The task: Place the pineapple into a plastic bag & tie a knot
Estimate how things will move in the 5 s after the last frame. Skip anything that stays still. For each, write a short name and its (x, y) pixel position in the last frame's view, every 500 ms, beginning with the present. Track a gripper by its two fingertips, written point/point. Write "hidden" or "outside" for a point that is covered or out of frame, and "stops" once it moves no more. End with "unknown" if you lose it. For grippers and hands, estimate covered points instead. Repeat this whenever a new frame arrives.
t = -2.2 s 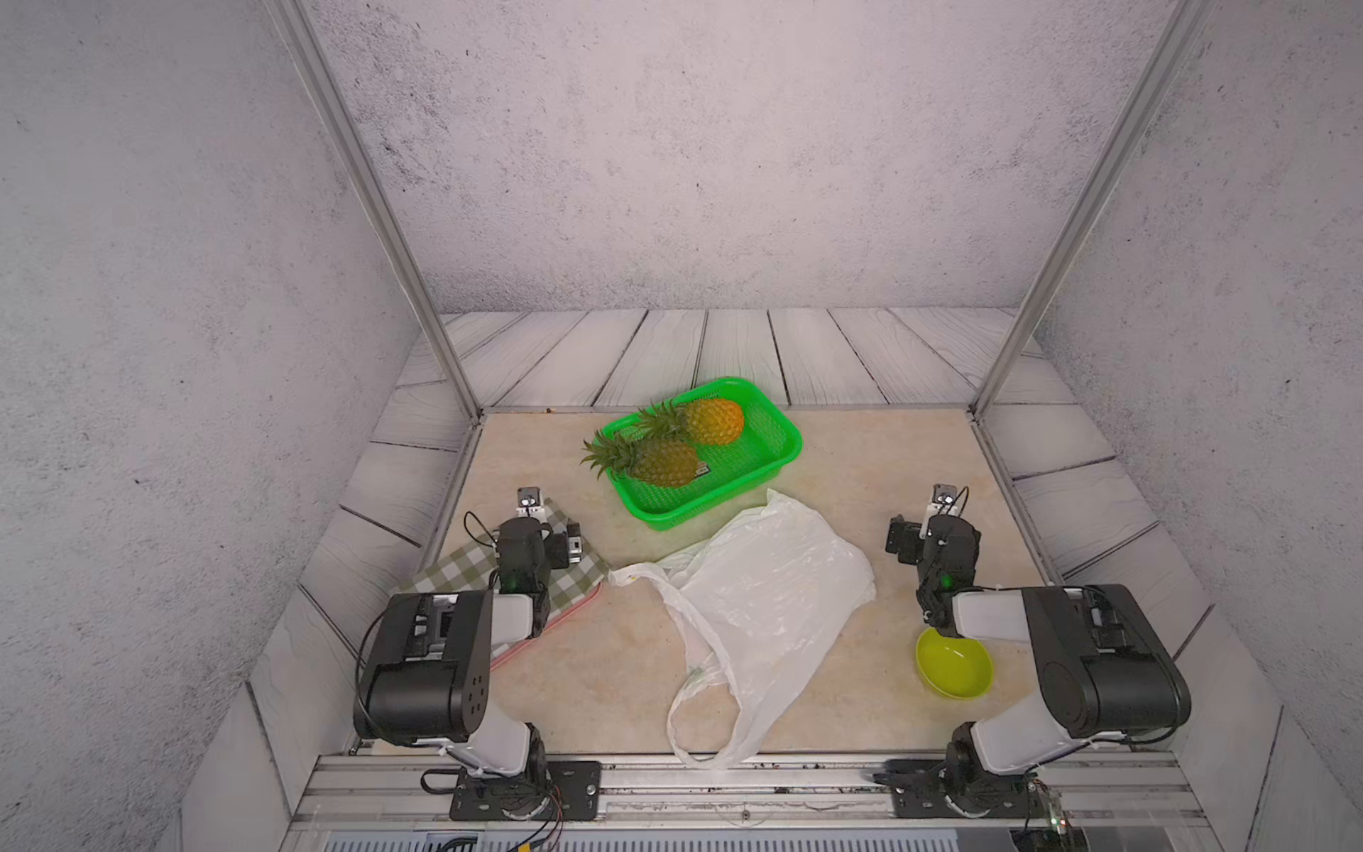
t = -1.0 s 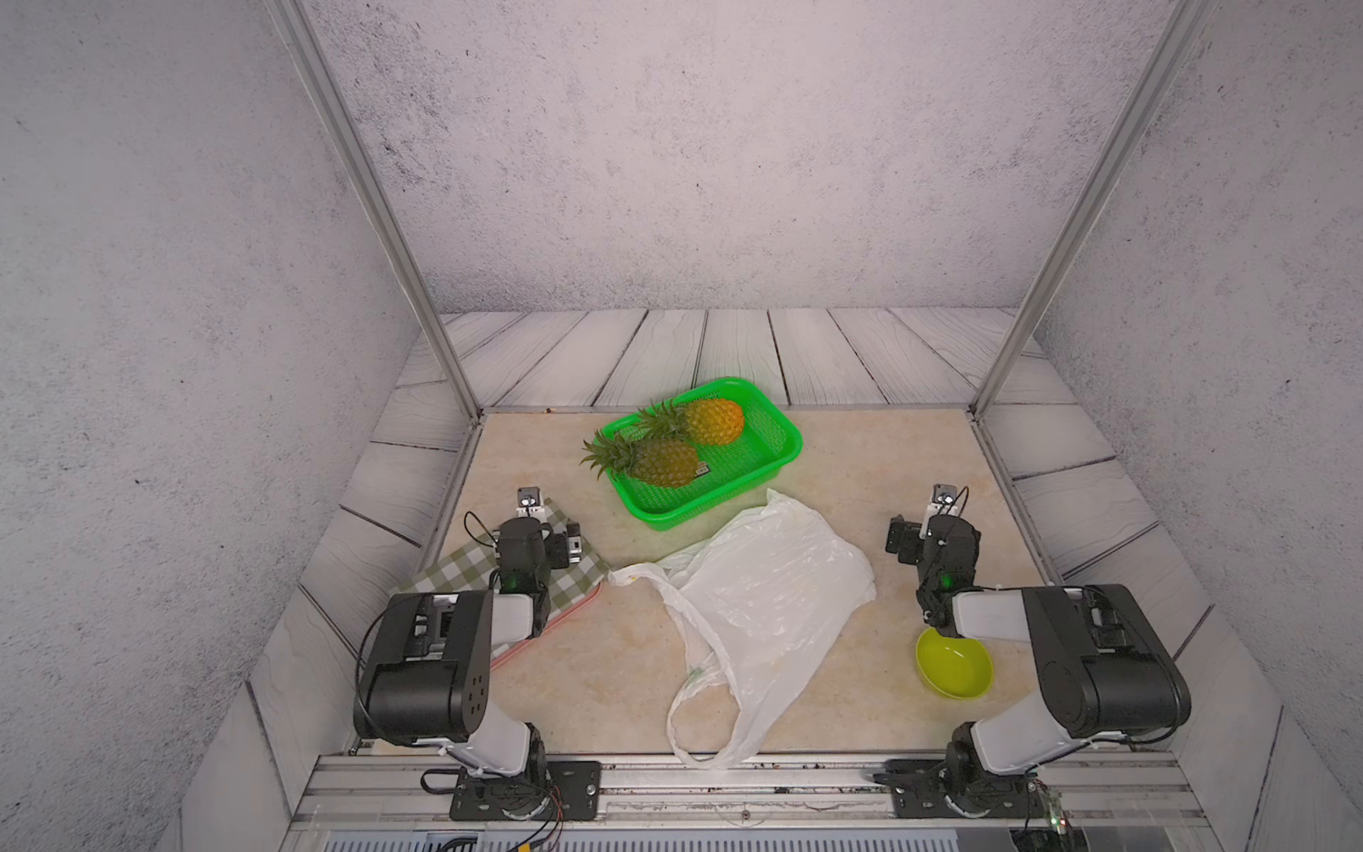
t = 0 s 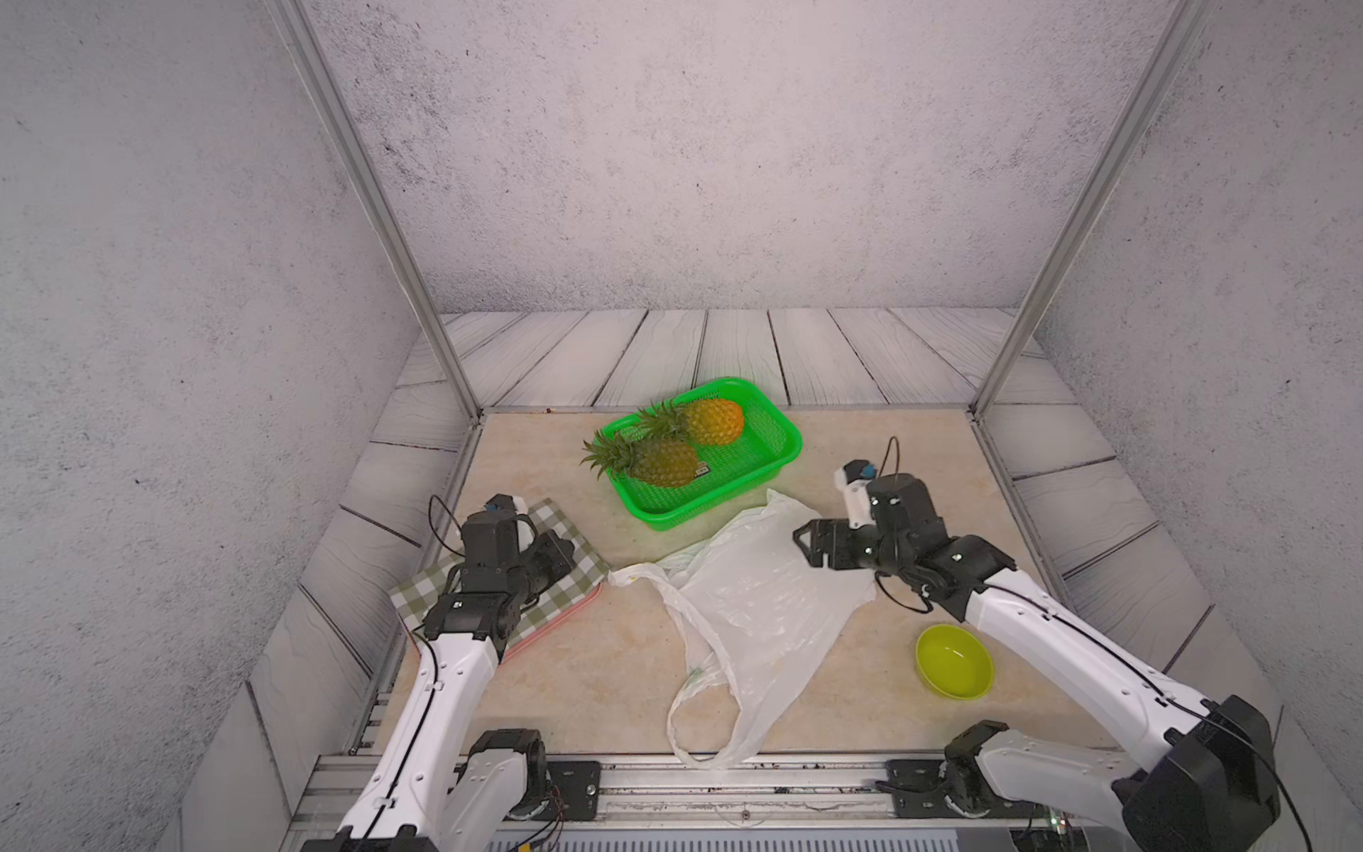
white plastic bag: (762, 605) (762, 605) (762, 605) (740, 599) (748, 581) (779, 559) (799, 539) (794, 526) stops
robot's left gripper: (573, 547)/(573, 547) (609, 632)/(610, 632) (615, 632)/(616, 632) (633, 607)/(633, 607) (660, 572)/(660, 572) (668, 520)/(675, 517) (597, 503)/(646, 486) (575, 475)/(611, 445) (600, 460)/(619, 440) (609, 445)/(612, 441) (586, 417)/(590, 414)
robot's right gripper: (799, 534)/(842, 533) (726, 663)/(766, 632) (710, 653)/(742, 629) (693, 592)/(694, 591) (742, 538)/(743, 538) (769, 520)/(770, 521) (801, 489)/(802, 489) (799, 477)/(800, 477) (792, 475)/(792, 476) stops

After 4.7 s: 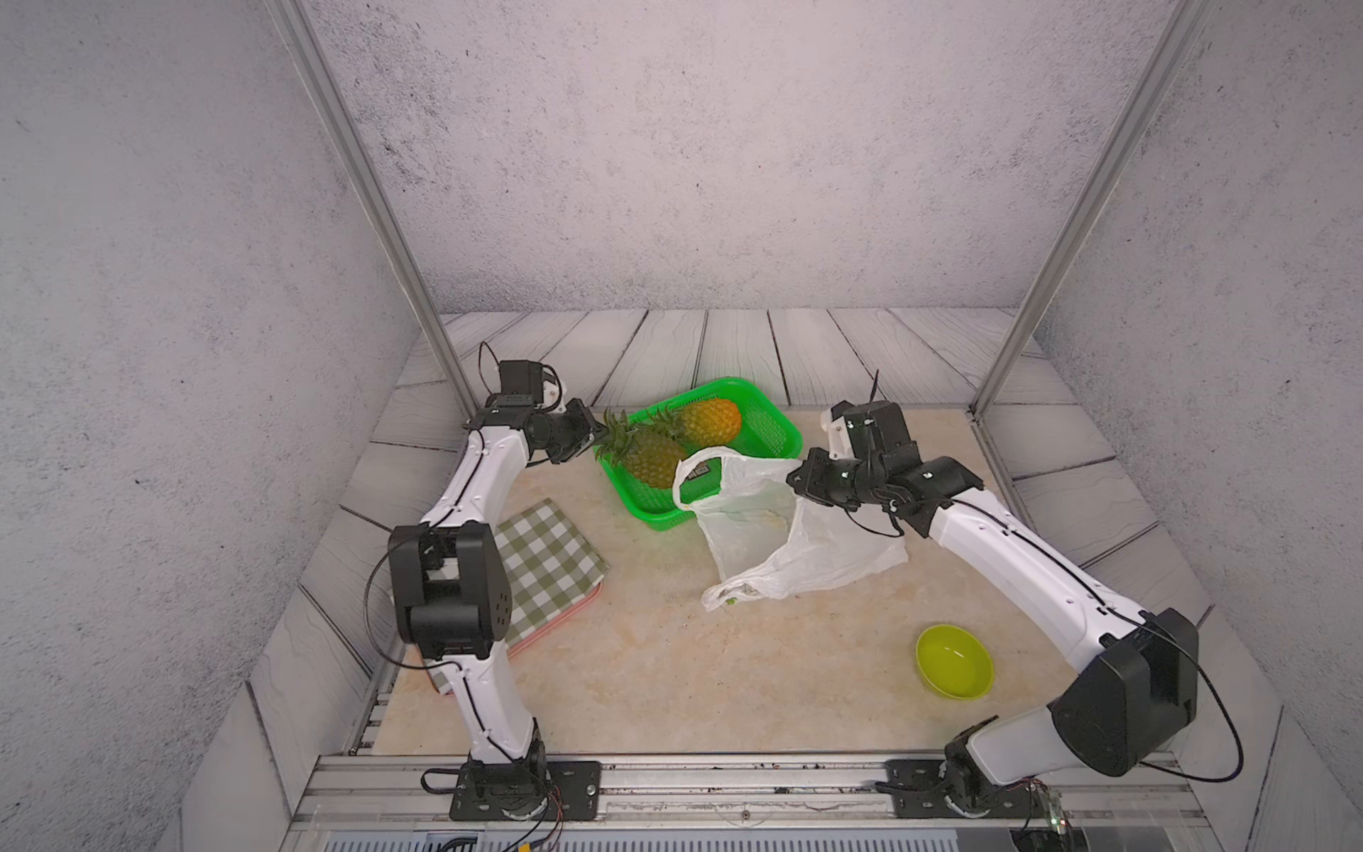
white plastic bag: (788, 528) (790, 530) (792, 532) (792, 532) (799, 539) (783, 539) (777, 541) (786, 562) (810, 569) stops
greenish-brown pineapple: (643, 454) (626, 478) (609, 503) (658, 509) (709, 518) (707, 515) (724, 522) (759, 560) (757, 586) stops
robot's left gripper: (604, 433)/(607, 430) (580, 446)/(584, 443) (555, 497)/(559, 494) (602, 506)/(605, 502) (653, 512)/(656, 509) (649, 519)/(652, 515) (682, 515)/(684, 511) (731, 554)/(742, 539) (696, 562)/(722, 545) (607, 498)/(649, 479) (633, 440)/(665, 420)
robot's right gripper: (789, 478)/(790, 479) (785, 476)/(785, 476) (778, 476)/(779, 477) (770, 475)/(770, 475) (766, 483)/(766, 483) (760, 478)/(761, 478) (735, 475)/(735, 475) (737, 495)/(738, 495) (773, 511)/(773, 512) (796, 512)/(796, 512) (798, 511)/(798, 511)

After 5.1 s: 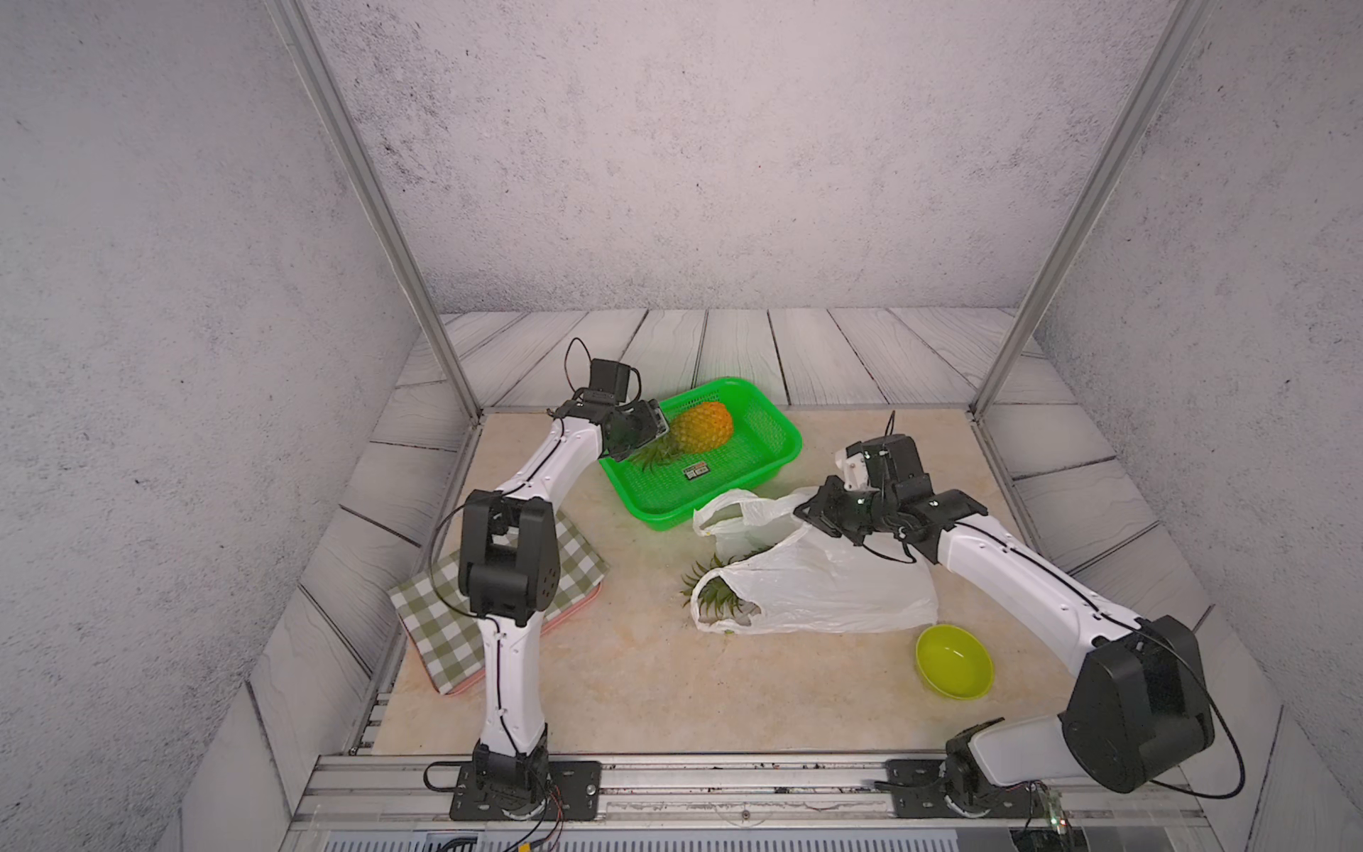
white plastic bag: (820, 571) (820, 571) (820, 571) (820, 570) (820, 567) (820, 567) (830, 567) (834, 564) (838, 558) (853, 551) (850, 548)
greenish-brown pineapple: (750, 590) (750, 590) (750, 590) (750, 590) (750, 590) (750, 590) (765, 578) (776, 575) (791, 573) hidden (839, 594)
orange pineapple: (686, 432) (688, 432) (698, 429) (695, 436) (655, 453) (653, 548) (687, 538) (713, 534) (745, 538) (781, 553) (768, 551)
robot's left gripper: (639, 442)/(668, 424) (645, 447)/(673, 432) (669, 438)/(669, 438) (668, 416)/(669, 415) (628, 424)/(629, 424) (622, 533)/(623, 533) (659, 521)/(659, 520) (668, 501)/(668, 500) (712, 517)/(712, 516) (753, 540)/(753, 539) (748, 539)/(748, 538)

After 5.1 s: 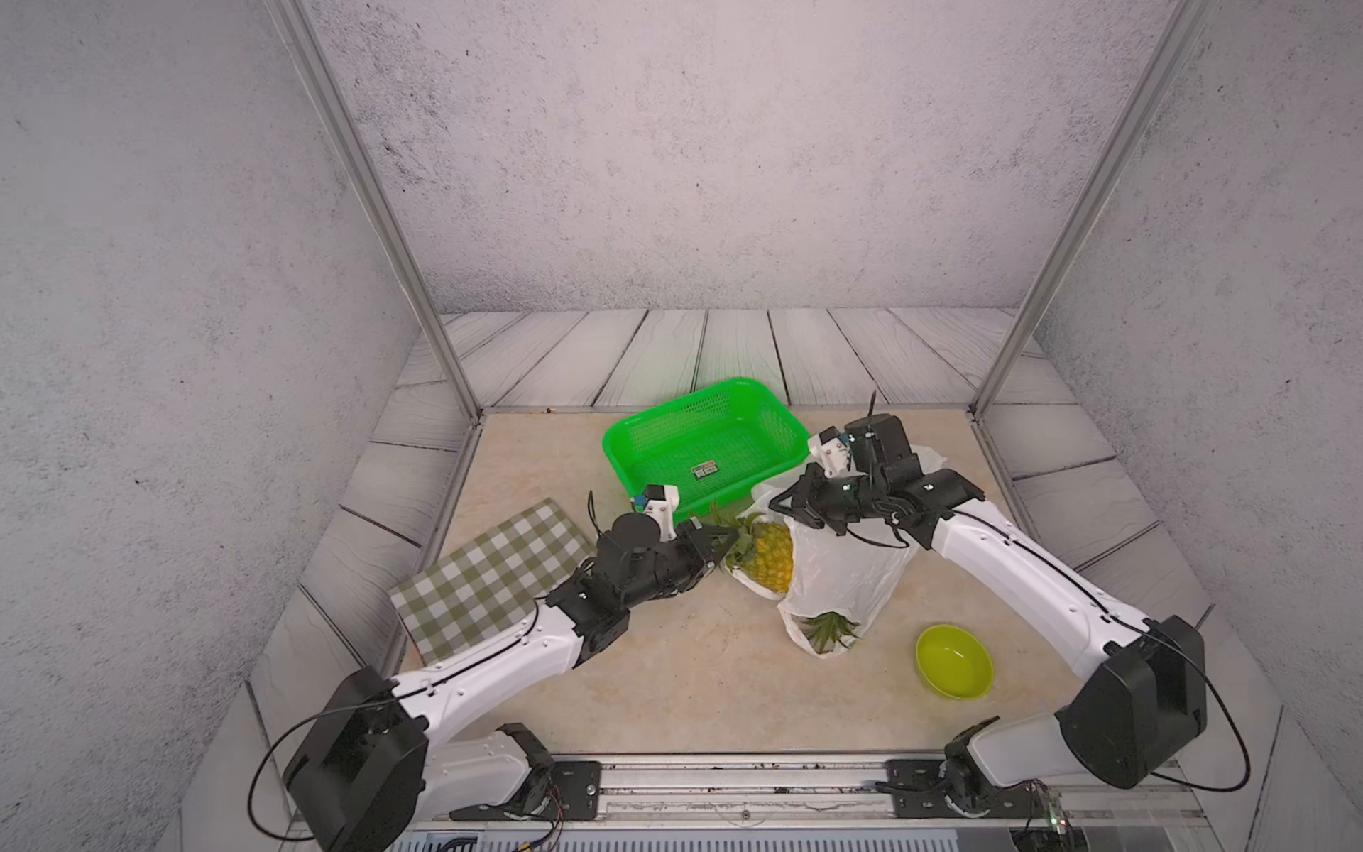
white plastic bag: (848, 547) (817, 543) (808, 545) (835, 554) (852, 541) (814, 528) (765, 548) (737, 572) stops
greenish-brown pineapple: (839, 594) (794, 581) (756, 568) (777, 571) (796, 570) (780, 565) (719, 578) (684, 590) (676, 588) (671, 585) (667, 581)
orange pineapple: (762, 550) (721, 522) (721, 510) (748, 520) (763, 520) (743, 503) (722, 524) (725, 558) stops
robot's left gripper: (735, 533)/(736, 532) (685, 505)/(686, 504) (694, 500)/(694, 500) (734, 502)/(735, 502) (739, 500)/(739, 499) (725, 487)/(726, 486) (690, 481)/(690, 480) (714, 546)/(721, 536) (656, 520)/(678, 512) (609, 581)/(639, 569) (626, 552)/(651, 532)
robot's right gripper: (770, 505)/(770, 506) (730, 483)/(731, 483) (748, 509)/(748, 510) (777, 520)/(777, 521) (784, 485)/(785, 485) (719, 458)/(720, 458) (706, 465)/(706, 466) (719, 523)/(719, 524) (741, 528)/(742, 528) (738, 528)/(763, 533) (724, 582)/(764, 567)

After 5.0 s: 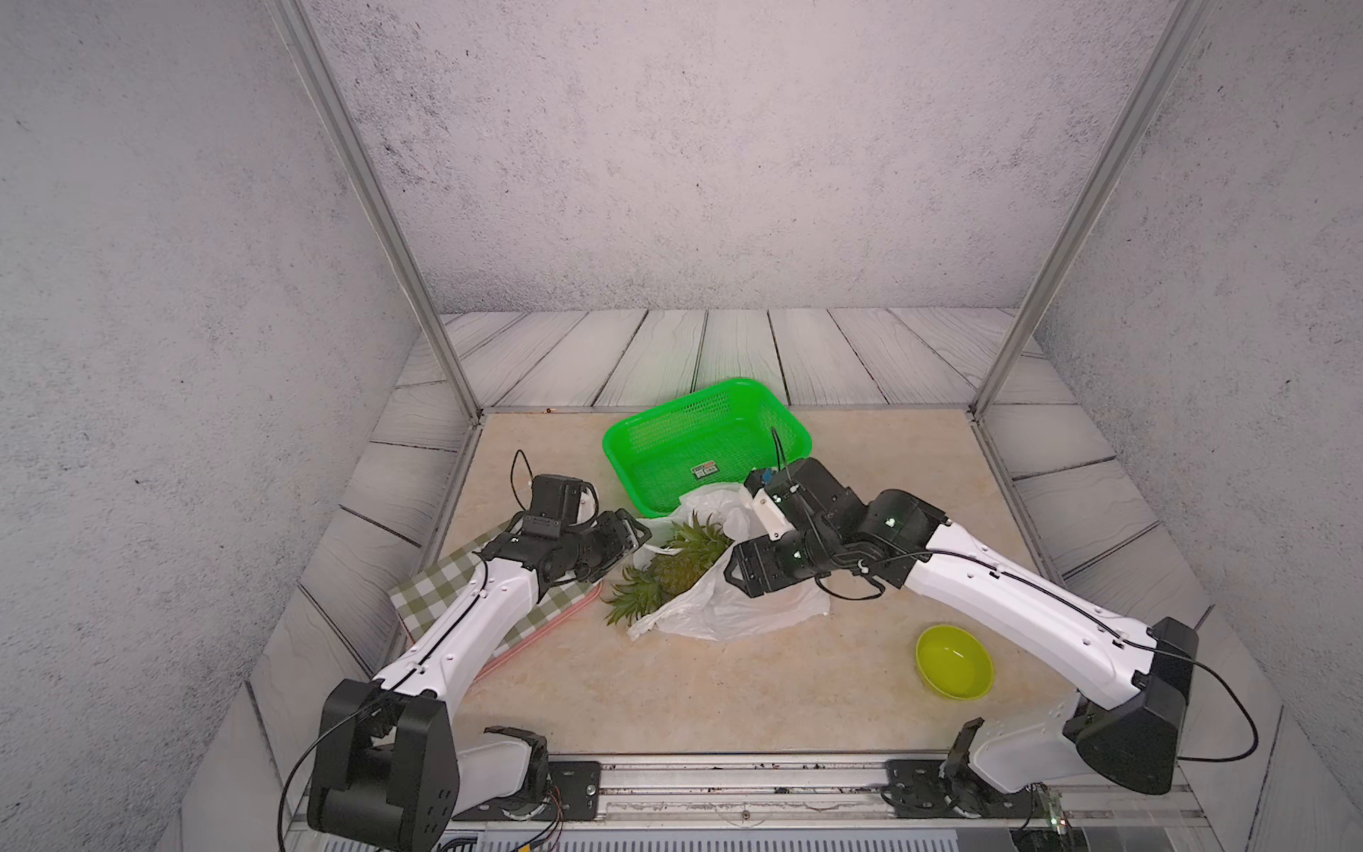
white plastic bag: (737, 567) (737, 564) (737, 564) (735, 563) (734, 561) (732, 560) (730, 558) (692, 554) (656, 549) (656, 542) (656, 532)
greenish-brown pineapple: (667, 581) (667, 581) (667, 581) (667, 581) (667, 581) (667, 581) (667, 581) (674, 569) (681, 557) (674, 556) (671, 563)
orange pineapple: (722, 558) (722, 558) (722, 558) (722, 558) (721, 557) (719, 557) (718, 556) (680, 550) (643, 545) stops
robot's left gripper: (624, 554)/(650, 533) (650, 534)/(657, 528) (657, 527)/(657, 527) (647, 529)/(647, 529) (639, 533)/(639, 533) (636, 534)/(636, 534) (631, 538)/(632, 538) (625, 508)/(625, 508) (602, 457)/(602, 457) (597, 472)/(597, 472) (611, 491)/(611, 491)
robot's right gripper: (727, 576)/(767, 562) (685, 639)/(727, 626) (631, 628)/(669, 628) (612, 618)/(649, 620) (592, 612)/(623, 604) (592, 608)/(619, 599) (587, 611)/(605, 600) (593, 579)/(604, 566) (711, 475)/(724, 462) (745, 448)/(754, 439) (725, 509)/(732, 506)

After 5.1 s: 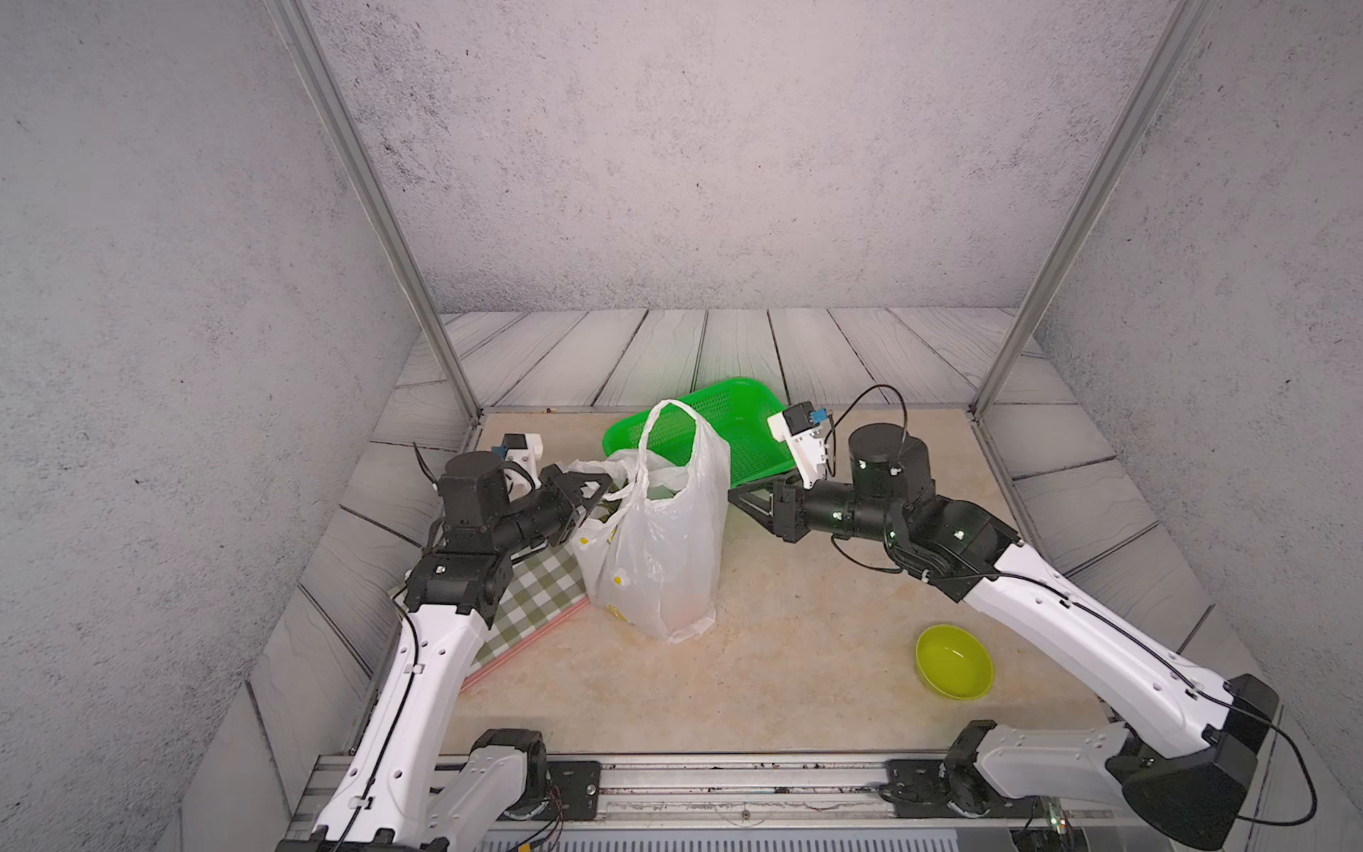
robot's left gripper: (611, 480)/(611, 479) (617, 473)/(618, 473) (612, 460)/(612, 459) (607, 450)/(607, 450) (608, 452)/(608, 452) (608, 459)/(609, 442) (586, 498)/(603, 485) (558, 485)/(593, 479) (550, 451)/(595, 449) (602, 414)/(638, 424) (615, 410)/(634, 414)
robot's right gripper: (730, 495)/(739, 490) (770, 537)/(803, 521) (697, 475)/(723, 453) (624, 514)/(655, 469) (598, 481)/(628, 440) (609, 467)/(617, 457) (617, 435)/(622, 427) (636, 429)/(661, 394) (714, 396)/(769, 370) (709, 419)/(751, 397) (714, 400)/(730, 392)

